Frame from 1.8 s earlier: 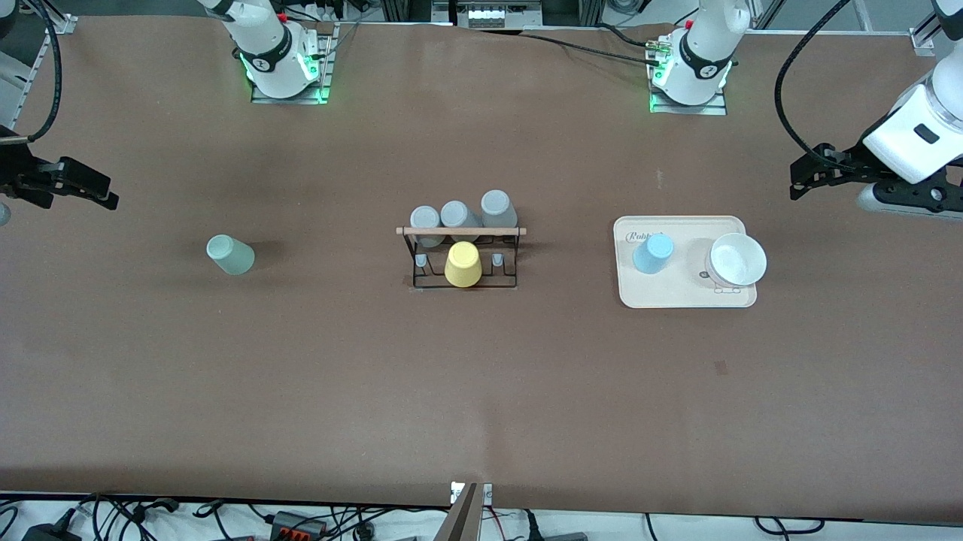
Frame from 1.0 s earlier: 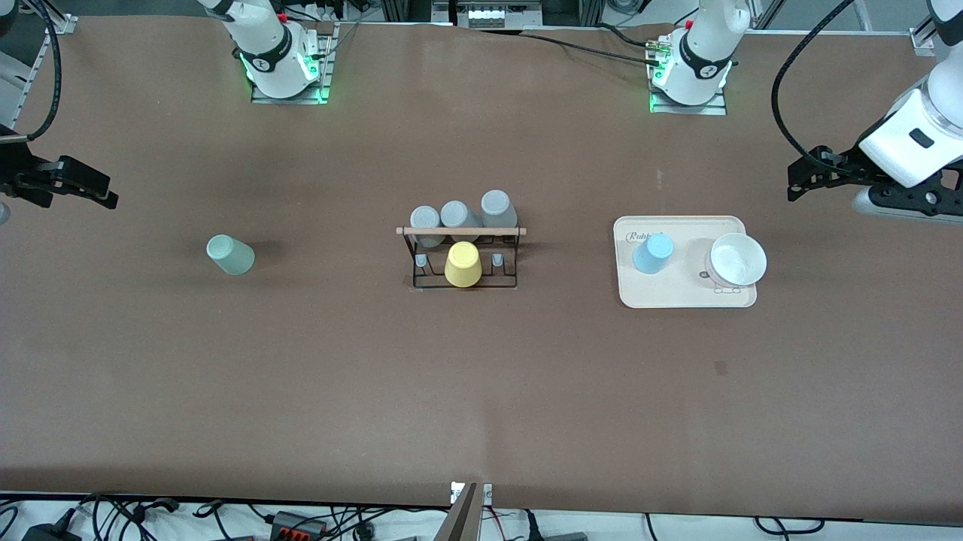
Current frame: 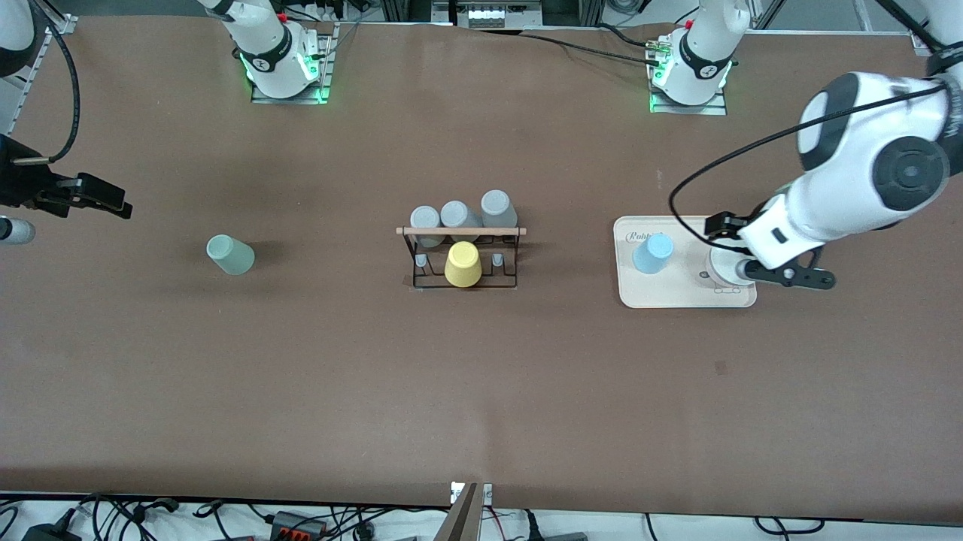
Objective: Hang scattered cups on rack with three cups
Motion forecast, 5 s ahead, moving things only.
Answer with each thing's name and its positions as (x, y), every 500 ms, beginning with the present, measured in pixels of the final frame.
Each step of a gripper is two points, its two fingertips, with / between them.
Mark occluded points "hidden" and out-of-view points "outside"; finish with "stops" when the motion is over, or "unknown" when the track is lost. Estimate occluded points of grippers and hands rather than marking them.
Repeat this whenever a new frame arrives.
light blue cup: (653, 252) (653, 252) (653, 252) (653, 253) (653, 255) (627, 266) (598, 278) (570, 283) (541, 277) (514, 270) (505, 266)
robot's left gripper: (710, 236)/(761, 243) (662, 242)/(707, 247) (643, 242)/(683, 247) (637, 249)/(675, 254) (643, 251)/(669, 254) (650, 257)/(678, 260) (628, 263)/(661, 267) (540, 276)/(572, 270) (503, 263)/(533, 253) (504, 264)/(534, 254) (496, 260)/(526, 251)
robot's right gripper: (70, 212)/(128, 213) (74, 216)/(131, 218) (87, 226)/(142, 228) (77, 229)/(134, 231) (99, 236)/(153, 238) (130, 243)/(181, 243) (145, 244)/(193, 244) (169, 254)/(214, 254) (195, 263)/(236, 261) (196, 255)/(236, 254) (203, 251)/(242, 249)

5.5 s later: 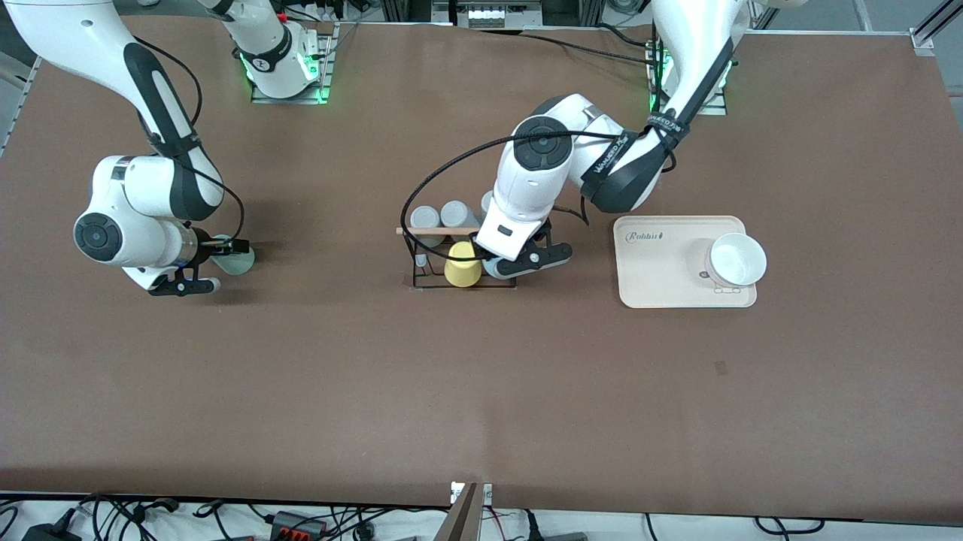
mint green cup: (230, 254) (230, 254) (230, 255) (242, 262) (263, 272) (294, 278) (364, 263) (404, 264) (412, 267) (418, 267) (422, 269)
robot's left gripper: (488, 256)/(517, 248) (487, 259)/(516, 252) (482, 259)/(516, 250) (487, 262)/(531, 253) (586, 246)/(640, 248) (733, 219)/(795, 217) (805, 218)/(866, 219) (802, 208)/(864, 209) stops
robot's right gripper: (203, 250)/(242, 249) (203, 250)/(242, 248) (210, 250)/(237, 248) (199, 252)/(227, 251) (206, 266)/(237, 262) (270, 269)/(302, 264) (345, 250)/(376, 245) (380, 252)/(411, 249) (388, 255)/(419, 251) (395, 254)/(426, 249) (396, 256)/(427, 252)

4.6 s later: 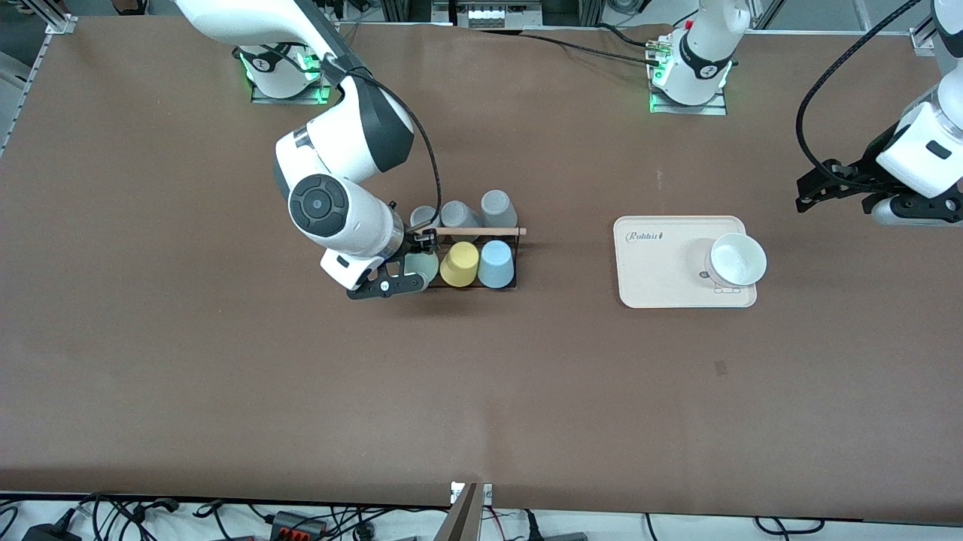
robot's right gripper: (396, 254)/(427, 250) (396, 256)/(427, 252) (401, 260)/(431, 256) (392, 265)/(436, 258) (368, 275)/(415, 270) (251, 281)/(305, 285) (139, 263)/(195, 271) (45, 256)/(104, 259) (44, 236)/(108, 237) (56, 200)/(117, 201) (49, 200)/(111, 201)

